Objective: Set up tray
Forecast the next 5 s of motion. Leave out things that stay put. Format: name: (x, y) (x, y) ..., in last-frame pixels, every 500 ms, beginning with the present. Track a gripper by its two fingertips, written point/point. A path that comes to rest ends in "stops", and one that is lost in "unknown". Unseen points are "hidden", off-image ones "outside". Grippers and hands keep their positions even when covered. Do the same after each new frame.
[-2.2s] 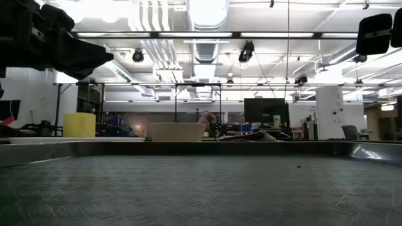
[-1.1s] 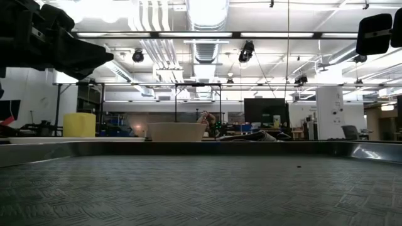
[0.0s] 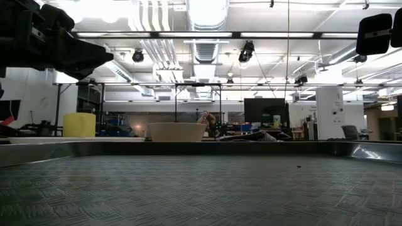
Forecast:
robot's left gripper: (110, 62)/(106, 58) (110, 62)/(106, 58) (110, 62)/(106, 58) (110, 62)/(106, 58) (110, 62)/(106, 58) (110, 62)/(105, 58) (113, 37)/(108, 31) outside outside (157, 6)/(164, 5) (133, 40)/(141, 38)

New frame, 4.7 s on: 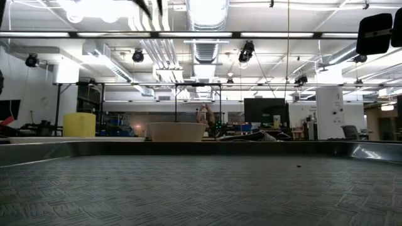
robot's left gripper: (148, 22)/(156, 19) (128, 49)/(136, 47) (109, 66)/(118, 67) (80, 84)/(89, 86) (82, 91)/(90, 92) (80, 103)/(95, 104) (78, 113)/(103, 113) (78, 119)/(103, 119) (82, 122)/(104, 123) (90, 123)/(97, 123) (94, 123)/(94, 123)

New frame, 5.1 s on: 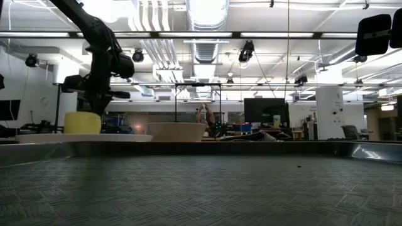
yellow mug: (82, 126) (87, 121) (89, 107) (101, 99) (109, 94) (109, 91) (103, 93) (98, 95) (100, 95) (99, 96) (98, 111)
robot's left gripper: (94, 122)/(94, 122) (96, 112)/(96, 112) (100, 99)/(100, 99) (115, 90)/(115, 90) (124, 82)/(124, 82) (127, 77)/(127, 77) (126, 76)/(126, 76) (123, 81)/(123, 81) (127, 78)/(127, 78) (126, 77)/(126, 77) (128, 87)/(128, 87)

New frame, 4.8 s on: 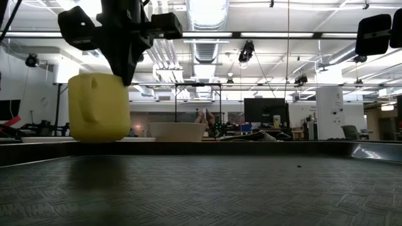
yellow mug: (99, 108) (97, 116) (96, 118) (95, 120) stops
robot's left gripper: (127, 86)/(127, 86) (127, 95)/(127, 95) (126, 101)/(127, 101) (120, 98)/(136, 97) (122, 88)/(140, 85) (117, 74)/(135, 72) (113, 73)/(130, 73) (113, 73)/(129, 73) (100, 71)/(116, 71) (73, 71)/(92, 70) (66, 94)/(84, 89)

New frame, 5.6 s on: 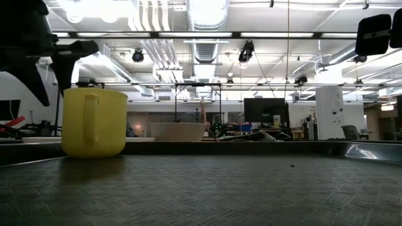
white plate: (87, 141) (87, 141) (87, 141) (87, 141) (87, 141) (90, 140) (94, 134) (93, 122) (93, 110) (107, 84) (138, 63)
robot's left gripper: (49, 104)/(65, 100) (37, 119)/(53, 116) (29, 134)/(46, 130) (41, 147)/(55, 142) (42, 150)/(56, 145) (47, 147)/(48, 147) (47, 131)/(47, 131) (32, 106)/(32, 106) (37, 90)/(37, 90) (55, 66)/(55, 66) (85, 45)/(85, 45)

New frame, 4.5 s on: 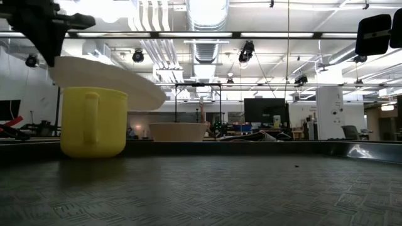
white plate: (107, 84) (138, 63) (180, 47) (187, 22) (185, 13) (169, 21) (173, 37) (183, 62) (177, 99) (147, 134) (122, 157)
robot's left gripper: (55, 66)/(55, 66) (85, 45)/(85, 45) (114, 29)/(114, 29) (96, 7)/(96, 7) outside outside outside outside outside outside outside

